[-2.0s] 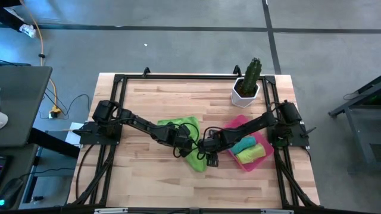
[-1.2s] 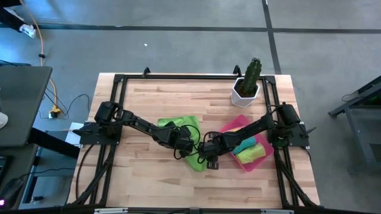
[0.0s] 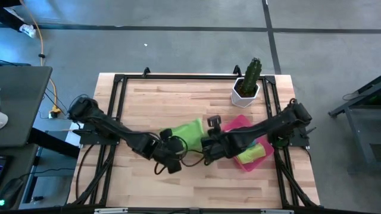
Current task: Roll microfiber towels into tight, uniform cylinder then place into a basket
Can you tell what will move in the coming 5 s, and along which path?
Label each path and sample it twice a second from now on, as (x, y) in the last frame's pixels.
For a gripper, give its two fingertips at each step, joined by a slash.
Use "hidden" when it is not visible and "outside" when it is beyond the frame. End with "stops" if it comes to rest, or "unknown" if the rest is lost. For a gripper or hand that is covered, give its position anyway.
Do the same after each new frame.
green microfiber towel: (185, 137) (201, 150) (205, 151) (206, 151) (208, 154) stops
robot's left gripper: (182, 146)/(184, 153) (183, 145)/(185, 152) (184, 144)/(185, 151) (195, 143)/(197, 152) (204, 140)/(205, 150) (201, 152)/(201, 162) (196, 151)/(197, 160) (202, 147)/(202, 157) (199, 151)/(199, 160) (201, 151)/(200, 161) (198, 164)/(196, 174)
robot's right gripper: (208, 132)/(208, 132) (207, 139)/(207, 139) (207, 128)/(207, 128) (209, 131)/(209, 131) (206, 139)/(206, 139) (205, 132)/(205, 132) (206, 129)/(206, 129) (203, 138)/(203, 138) (203, 135)/(203, 135) (203, 140)/(203, 140) (204, 135)/(204, 135)

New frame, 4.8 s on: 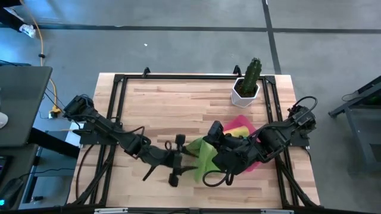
green microfiber towel: (206, 156) (206, 153) (208, 157) (207, 165) (204, 169) (206, 158) (204, 157) (203, 157) (203, 156) (188, 148) (179, 142)
robot's left gripper: (200, 158)/(199, 168) (196, 157)/(196, 167) (202, 151)/(202, 161) (202, 167)/(199, 176) (198, 175)/(194, 184) (204, 163)/(202, 172) (199, 164)/(199, 172) (195, 170)/(194, 178) (190, 167)/(190, 168) (163, 134)/(163, 134) (157, 123)/(157, 123)
robot's right gripper: (204, 138)/(204, 138) (203, 135)/(203, 135) (204, 143)/(204, 143) (203, 145)/(203, 145) (203, 143)/(203, 143) (202, 140)/(202, 140) (202, 136)/(202, 136) (206, 135)/(206, 135) (208, 134)/(208, 134) (203, 127)/(203, 127) (191, 118)/(191, 118)

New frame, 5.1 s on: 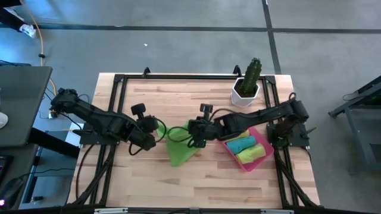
green microfiber towel: (178, 141) (171, 116) (169, 108) (169, 107) (168, 87) (171, 96) (174, 112) (177, 128) (177, 125) (178, 124) (179, 122)
robot's left gripper: (155, 122)/(155, 122) (144, 93)/(144, 93) (146, 108)/(146, 108) (146, 94)/(146, 94) (136, 65)/(136, 65) (156, 133)/(156, 133) (156, 161)/(156, 161) (157, 135)/(157, 135) (159, 116)/(159, 117) (163, 121)/(164, 121) (161, 108)/(161, 108)
robot's right gripper: (192, 120)/(192, 120) (192, 90)/(192, 90) (192, 105)/(192, 105) (191, 92)/(191, 92) (198, 62)/(198, 62) (196, 121)/(196, 121) (199, 154)/(199, 154) (200, 135)/(200, 135) (203, 120)/(203, 120) (202, 119)/(202, 119) (204, 108)/(204, 108)

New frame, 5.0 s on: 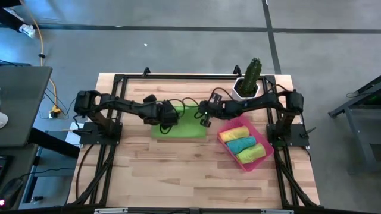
green microfiber towel: (179, 122) (178, 121) (178, 121) (178, 121) (177, 121) (177, 121) (177, 121) (179, 122) (185, 126) (191, 125) (192, 126)
robot's left gripper: (161, 108)/(161, 108) (160, 109)/(160, 109) (160, 109)/(160, 109) (160, 108)/(160, 108) (158, 108)/(158, 108) (155, 99)/(159, 103) (160, 112)/(163, 117) (162, 120)/(166, 125) (177, 132)/(181, 135) (178, 119)/(180, 124) (170, 125)/(171, 131)
robot's right gripper: (204, 108)/(204, 108) (200, 108)/(200, 108) (200, 109)/(200, 107) (197, 113)/(199, 108) (197, 115)/(199, 110) (198, 115)/(199, 111) (197, 127)/(198, 123) (199, 123)/(201, 119) (198, 102)/(199, 98) (205, 116)/(208, 112) (207, 119)/(209, 115)

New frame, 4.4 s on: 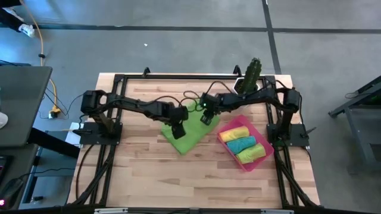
green microfiber towel: (190, 125) (192, 126) (193, 126) (195, 126) (194, 126) (192, 127) (185, 129) (182, 133) stops
robot's left gripper: (179, 120)/(182, 126) (171, 123)/(172, 129) (172, 133)/(175, 138) (182, 134)/(184, 139) (183, 124)/(184, 130) (176, 126)/(178, 132) (169, 133)/(171, 138) (171, 145)/(170, 152) (173, 157)/(169, 163) (174, 158)/(171, 163) (174, 158)/(172, 164)
robot's right gripper: (205, 112)/(207, 109) (207, 120)/(209, 116) (205, 114)/(207, 110) (201, 104)/(202, 99) (211, 114)/(212, 110) (204, 115)/(205, 111) (200, 113)/(201, 108) (208, 135)/(206, 131) (207, 146)/(204, 142) (207, 151)/(204, 147) (206, 152)/(203, 148)

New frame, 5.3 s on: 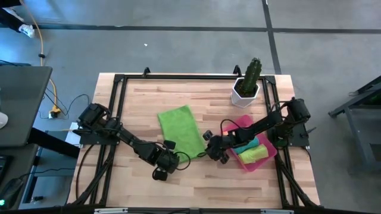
green microfiber towel: (182, 134) (180, 135) (179, 135) (179, 135) (177, 135) (176, 136) (173, 138) (172, 136) stops
robot's left gripper: (174, 158)/(173, 162) (174, 162)/(174, 162) (173, 163)/(172, 165) (174, 162)/(173, 169) (176, 160)/(175, 168) (174, 162)/(175, 162) (172, 165)/(172, 165) (166, 161)/(166, 161) (162, 157)/(162, 157) stops
robot's right gripper: (205, 151)/(204, 150) (203, 151)/(203, 151) (202, 150)/(202, 150) (203, 150)/(203, 150) (203, 150)/(203, 150) (201, 148)/(201, 148) (195, 147)/(195, 147) (194, 144)/(194, 144) (192, 145)/(192, 144) (194, 148)/(193, 143) (190, 154)/(188, 150)

